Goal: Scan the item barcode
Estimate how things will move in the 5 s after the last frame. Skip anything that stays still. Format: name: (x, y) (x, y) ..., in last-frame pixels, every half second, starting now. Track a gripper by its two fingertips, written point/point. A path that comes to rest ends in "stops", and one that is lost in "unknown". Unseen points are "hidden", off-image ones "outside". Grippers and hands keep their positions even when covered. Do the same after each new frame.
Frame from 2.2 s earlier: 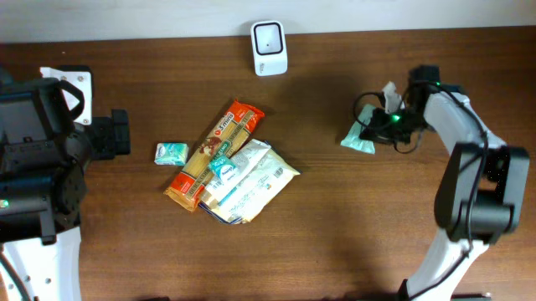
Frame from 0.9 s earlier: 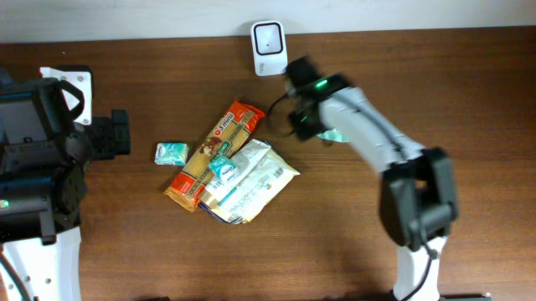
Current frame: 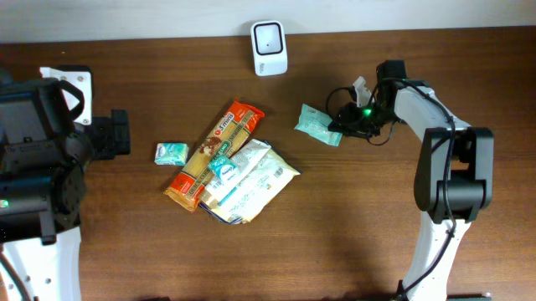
mint green pouch: (319, 125) (321, 124) (319, 125) (317, 120) (315, 80) (281, 50) (272, 21) (268, 31) (374, 66) (421, 134) (424, 141)
robot's right gripper: (331, 130)/(342, 132) (335, 131)/(347, 127) (323, 115)/(337, 117) (324, 123)/(324, 123) (338, 65)/(339, 65) (277, 23)/(277, 22) (260, 20)/(261, 19) (260, 28)/(260, 28) (369, 7)/(370, 7) (423, 126)/(437, 124) (358, 111)/(384, 128)

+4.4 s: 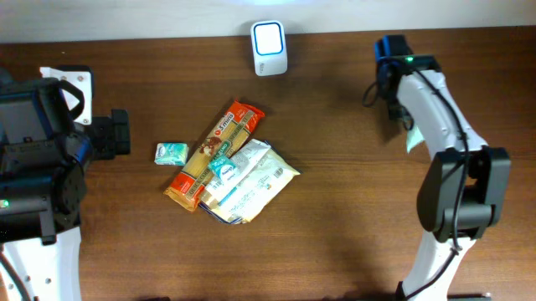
mint green pouch: (420, 132) (424, 140) (427, 148) (429, 152) stops
pale yellow snack bag: (250, 184) (250, 184) (250, 184) (248, 183) (244, 181) (279, 155) (291, 149) (291, 149) (297, 130) (301, 110) (294, 103)
white tube with gold cap: (235, 172) (235, 172) (235, 172) (234, 171) (231, 169) (243, 155) (246, 152) stops
small teal tissue pack: (223, 169) (223, 169) (223, 169) (222, 167) (218, 162) (230, 143) (233, 139) stops
robot's right gripper: (424, 111)/(425, 111) (386, 118)/(413, 137) (266, 155)/(296, 165) (231, 203)/(264, 207) (248, 199)/(252, 200) (293, 167)/(293, 167) (316, 138)/(336, 138) (295, 147)/(309, 150) (305, 139)/(305, 139) (302, 105)/(303, 105) (302, 89)/(303, 89)

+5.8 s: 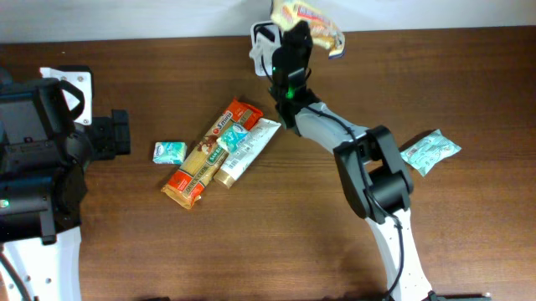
pale yellow snack bag: (307, 25) (300, 42) (308, 33) (376, 106) (384, 119) (393, 131) stops
white tube with gold cap: (246, 152) (246, 152) (246, 152) (246, 152) (246, 152) (246, 152) (247, 154) (249, 161) (253, 167) (258, 182) (258, 173)
small teal tissue pack: (233, 139) (233, 139) (233, 139) (233, 139) (233, 139) (233, 139) (234, 140) (240, 145) (241, 146) stops
robot's right gripper: (303, 28)/(303, 27) (296, 40)/(296, 40) (304, 29)/(304, 29) (389, 96)/(389, 96) (417, 125)/(449, 146) (259, 125)/(287, 134) (259, 120)/(271, 120) (272, 170)/(283, 167) (261, 155)/(260, 133) (264, 186)/(266, 172) (268, 190)/(268, 190)

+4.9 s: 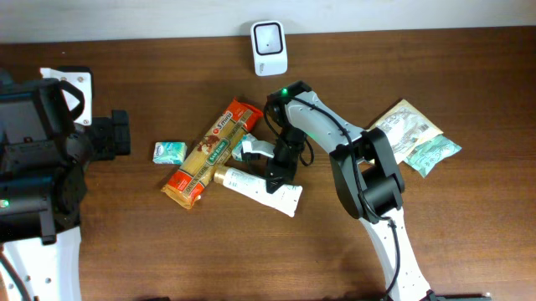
mint green pouch: (429, 152) (429, 152) (429, 152) (429, 152) (429, 152) (429, 152) (429, 152) (430, 153) (437, 157) hidden (454, 165)
white tube with gold cap: (260, 189) (256, 132) (262, 100) hidden (284, 29) (284, 34) (319, 45) (409, 81) (421, 144) (430, 158) (430, 158)
robot's right gripper: (269, 191)/(269, 191) (265, 130)/(265, 130) (274, 99)/(274, 99) (308, 2)/(309, 2) (291, 39)/(291, 39) (290, 44)/(291, 44) (284, 38)/(284, 38) (420, 83)/(420, 83) (413, 144)/(433, 150) (278, 91)/(303, 91) (238, 156)/(256, 153)

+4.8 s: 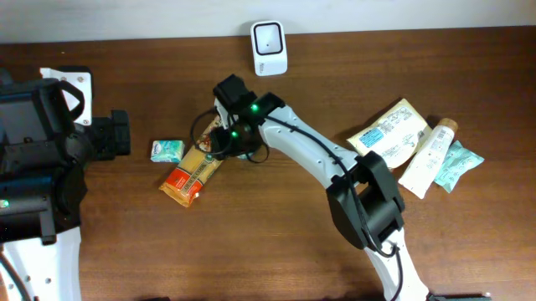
small teal tissue pack: (247, 146) (255, 140) (263, 142) (268, 143) (265, 137) (275, 118) hidden (332, 97) (322, 113) hidden hidden
robot's right gripper: (213, 154)/(231, 150) (258, 134)/(277, 133) (261, 136)/(263, 136) (273, 136)/(293, 138) (267, 141)/(267, 141) (284, 119)/(284, 119) (280, 24)/(280, 24) (280, 43)/(280, 43) (316, 79)/(328, 74) (320, 132)/(332, 122) (304, 107)/(322, 109)

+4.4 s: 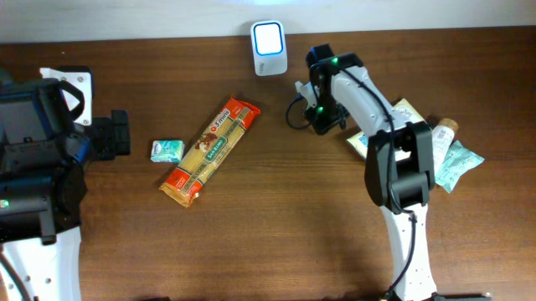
small teal tissue pack: hidden hidden (305, 105) (304, 105) (301, 112) (296, 130) (297, 129) (289, 100) (280, 74) hidden hidden
robot's right gripper: (319, 132)/(331, 122) (312, 112)/(330, 109) (304, 106)/(321, 113) (302, 108)/(320, 116) (302, 108)/(302, 108) (301, 119)/(307, 113) (297, 125)/(317, 125) (294, 130)/(294, 130) (284, 68)/(284, 68) (265, 21)/(265, 20) (280, 46)/(281, 45)

